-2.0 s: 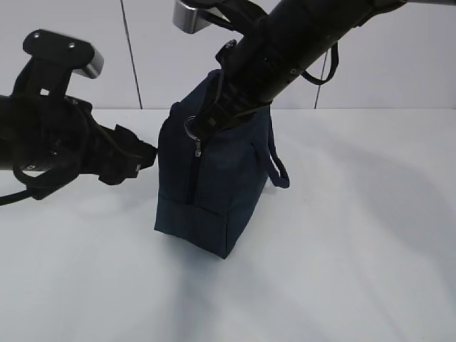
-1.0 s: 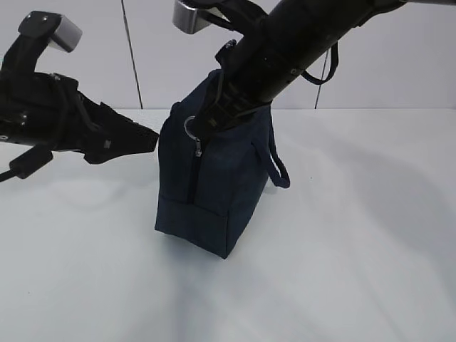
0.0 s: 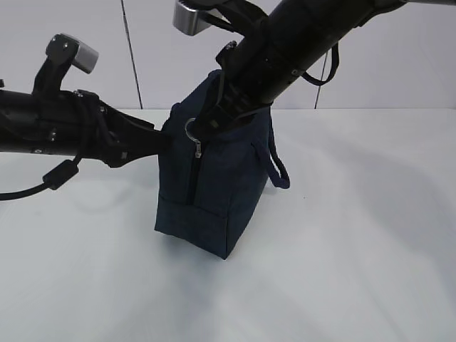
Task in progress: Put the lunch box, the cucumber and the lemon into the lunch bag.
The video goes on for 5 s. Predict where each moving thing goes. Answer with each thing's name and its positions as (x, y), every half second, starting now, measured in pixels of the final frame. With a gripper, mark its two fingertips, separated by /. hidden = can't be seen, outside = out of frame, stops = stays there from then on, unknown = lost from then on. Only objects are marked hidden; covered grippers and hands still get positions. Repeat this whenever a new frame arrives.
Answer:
navy fabric lunch bag: (213, 167) (212, 167) (212, 167) (212, 167) (211, 165) (211, 161) (212, 157) (211, 158) (212, 159) stops
robot's left gripper: (155, 132)/(168, 142) (167, 136)/(175, 143) (170, 137)/(174, 141) (172, 139)/(173, 139) (173, 137)/(173, 138) (173, 136)/(173, 136) (174, 139)/(174, 139) (175, 138)/(176, 138) (178, 137)/(178, 137) (184, 140)/(184, 140) (184, 139)/(184, 139)
robot's right gripper: (201, 130)/(201, 129) (201, 130)/(201, 129) (201, 132)/(202, 131) (197, 131)/(198, 130) (191, 124)/(192, 123) (190, 108)/(191, 108) (190, 94)/(191, 94) (210, 89)/(211, 88) (199, 92)/(200, 92) (196, 93)/(197, 92) (196, 85)/(197, 84)

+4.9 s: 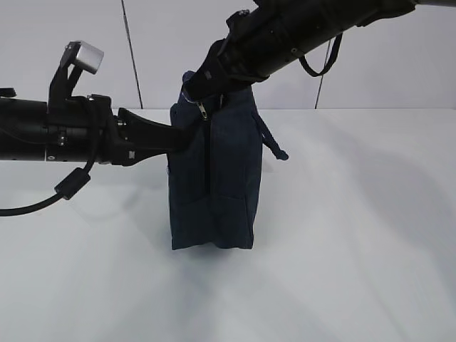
navy fabric lunch bag: (215, 160) (212, 162) (212, 162) (212, 162) (212, 164) (212, 167) (211, 167) (209, 167) (208, 170) (203, 173) (201, 175)
robot's left gripper: (184, 140)/(184, 140) (182, 142)/(182, 142) (181, 142)/(181, 142) (181, 142)/(181, 142) (182, 148)/(183, 148) (181, 154)/(182, 154) (181, 155)/(181, 155) (181, 159)/(181, 160) (175, 170)/(175, 170) (162, 193)/(163, 193) (155, 204)/(156, 204)
robot's right gripper: (196, 87)/(197, 86) (205, 99)/(206, 99) (226, 95)/(226, 95) (229, 72)/(230, 71) (223, 75)/(224, 74) (227, 63)/(228, 62) (220, 55)/(221, 54) (215, 54)/(216, 54) (223, 58)/(223, 58) (218, 67)/(218, 67) (215, 73)/(215, 73)

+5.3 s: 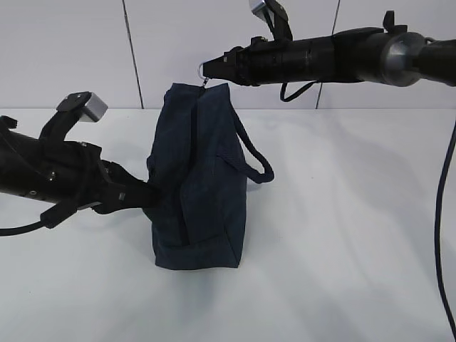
robot's left gripper: (155, 204)/(156, 204) (151, 198)/(170, 197) (108, 139)/(134, 134) (105, 53)/(133, 39) (135, 51)/(160, 36) (142, 74)/(166, 63) (140, 61)/(165, 50) (159, 87)/(182, 78) (169, 93)/(187, 86) (180, 92)/(186, 89) (182, 78)/(186, 77)

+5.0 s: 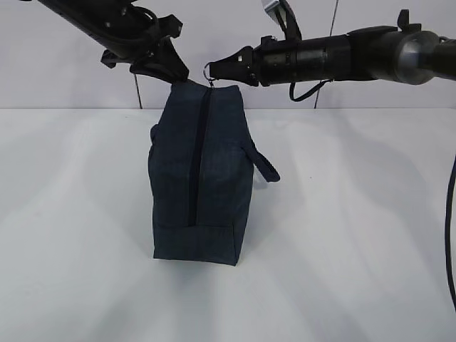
navy fabric lunch bag: (201, 172) (199, 172) (197, 172) (199, 170) (200, 167) (198, 158) (187, 147) (181, 143) (176, 145) (169, 157) (163, 177)
robot's left gripper: (182, 78)/(186, 77) (184, 88)/(191, 86) (189, 90)/(190, 89) (195, 86)/(196, 86) (202, 79)/(204, 79) (201, 68)/(202, 68) (196, 56)/(197, 56) (193, 53)/(194, 53) (190, 52)/(192, 52) (179, 66)/(180, 66) (192, 89)/(193, 89)
robot's right gripper: (218, 69)/(219, 69) (220, 68)/(220, 69) (219, 69)/(219, 70) (229, 65)/(230, 65) (239, 63)/(240, 64) (242, 65)/(242, 65) (243, 66)/(244, 67) (243, 68)/(244, 68) (240, 65)/(251, 70) (262, 60)/(276, 63) (271, 52)/(286, 55)

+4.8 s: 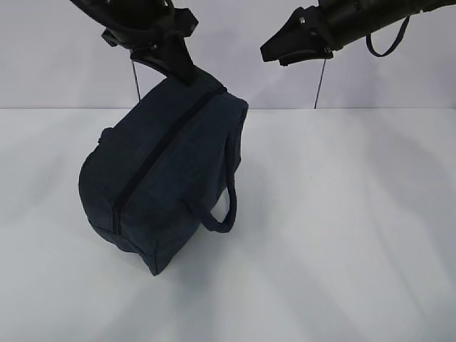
navy fabric lunch bag: (164, 170) (163, 189) stops
robot's left gripper: (191, 79)/(192, 79) (192, 102)/(193, 102) (181, 100)/(207, 99) (147, 95)/(180, 95) outside/(100, 0) outside outside stops
robot's right gripper: (268, 54)/(282, 57) (271, 51)/(286, 54) (271, 51)/(286, 55) (290, 68)/(311, 71) (278, 69)/(309, 64) (374, 107)/(413, 96) outside outside stops

